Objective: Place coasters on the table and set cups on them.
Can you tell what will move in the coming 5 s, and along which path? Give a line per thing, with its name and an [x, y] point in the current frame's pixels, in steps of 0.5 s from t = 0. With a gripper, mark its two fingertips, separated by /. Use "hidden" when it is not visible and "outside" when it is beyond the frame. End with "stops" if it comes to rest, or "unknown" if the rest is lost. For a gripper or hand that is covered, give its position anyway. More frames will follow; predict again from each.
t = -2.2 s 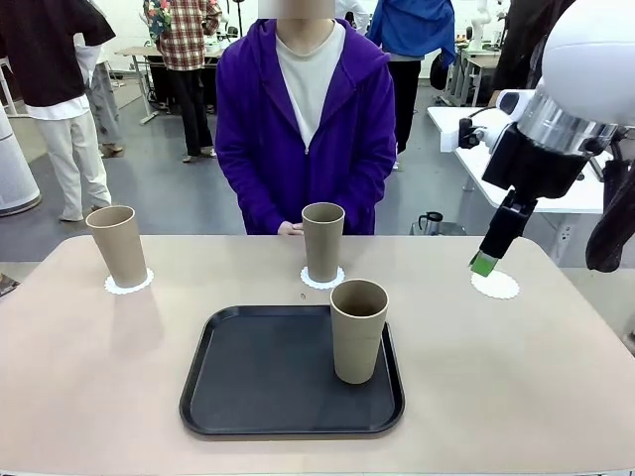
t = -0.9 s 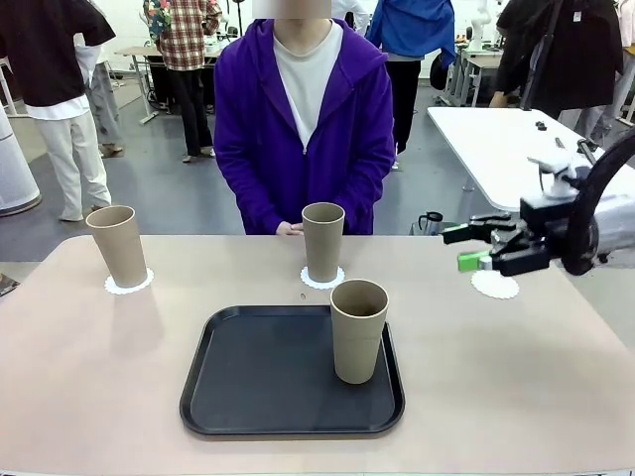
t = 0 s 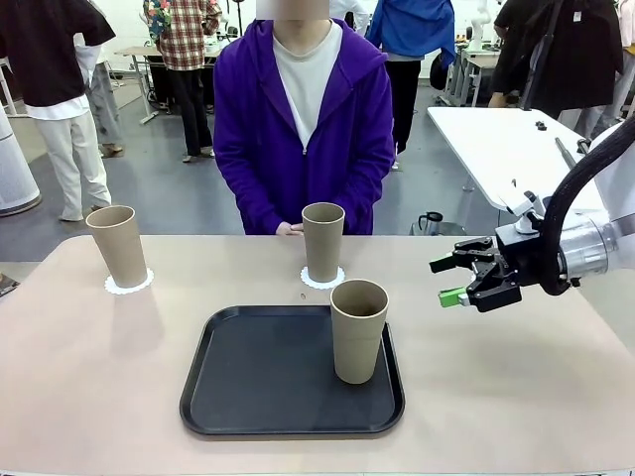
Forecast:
tall beige cup: [357, 330] [357, 330] [357, 330] [357, 330] [357, 330] [357, 330] [357, 330] [357, 330] [356, 329] [355, 324] [369, 303]
robot's right gripper: [431, 269]/[440, 299] [426, 272]/[435, 301] [411, 297]/[423, 329] [398, 307]/[414, 342] [392, 312]/[408, 346] [383, 311]/[399, 344] [368, 315]/[384, 347] [355, 327]/[371, 359] [340, 336]/[348, 354] [341, 337]/[347, 351] [358, 306]/[369, 333]

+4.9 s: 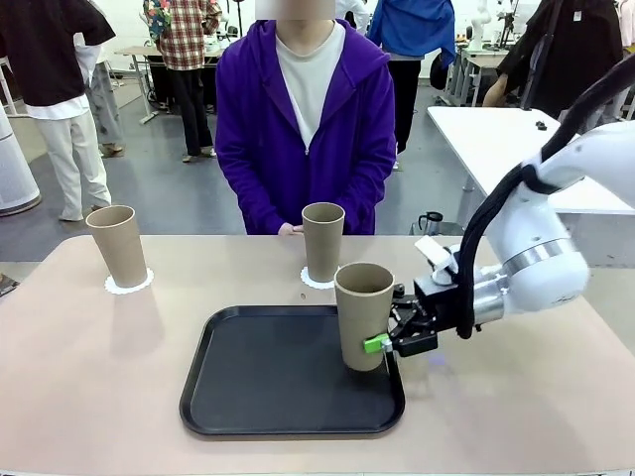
tall beige cup: [364, 314] [387, 257] [406, 211] [436, 202] [508, 176] [538, 167] [540, 169] [538, 173] [528, 201] [521, 221] [516, 236]
robot's right gripper: [351, 318]/[363, 345] [388, 236]/[396, 257] [393, 223]/[401, 242] [427, 212]/[432, 227] [517, 185]/[517, 194] [530, 176]/[527, 185] [530, 179]/[527, 188] [530, 180]/[527, 188] [515, 206]/[518, 221] [508, 225]/[512, 241] [504, 241]/[509, 257]

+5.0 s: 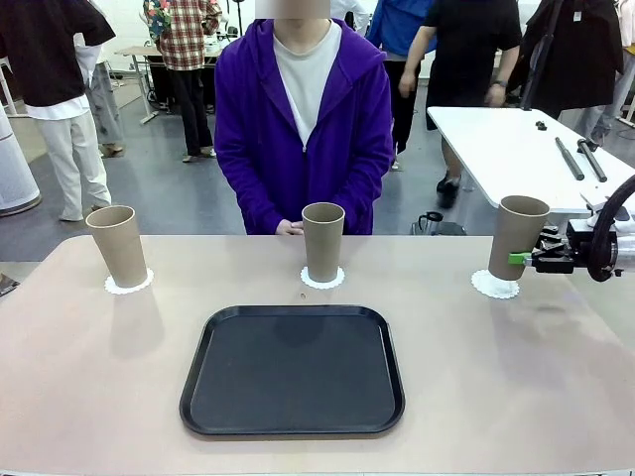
tall beige cup: [516, 236] [511, 242] [509, 244] [508, 247] stops
robot's right gripper: [504, 241]/[509, 257] [499, 245]/[503, 262] [495, 249]/[500, 265] [495, 251]/[500, 267] [496, 253]/[501, 271] [498, 253]/[502, 271] [500, 253]/[504, 272] [504, 258]/[508, 276] [517, 264]/[520, 280] [572, 244]/[559, 256] [612, 208]/[584, 216]

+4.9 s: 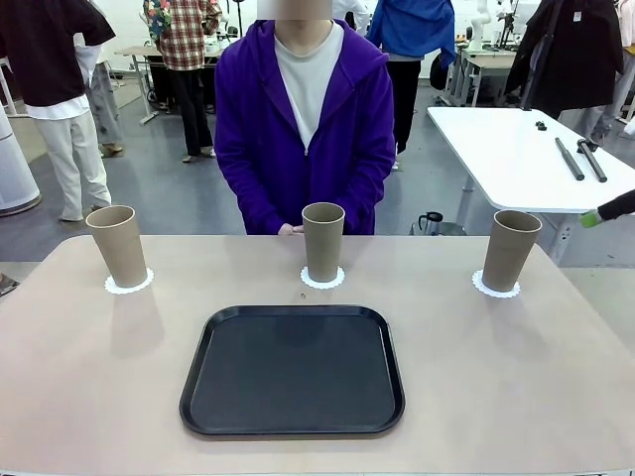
robot's right gripper: [608, 217]/[583, 225] [629, 185]/[590, 194] [630, 189]/[590, 200] [631, 188]/[591, 199] [630, 188]/[590, 199] [626, 202]/[612, 183] [622, 216]/outside [627, 251]/outside [618, 250]/outside [620, 257]/outside [620, 257]/outside

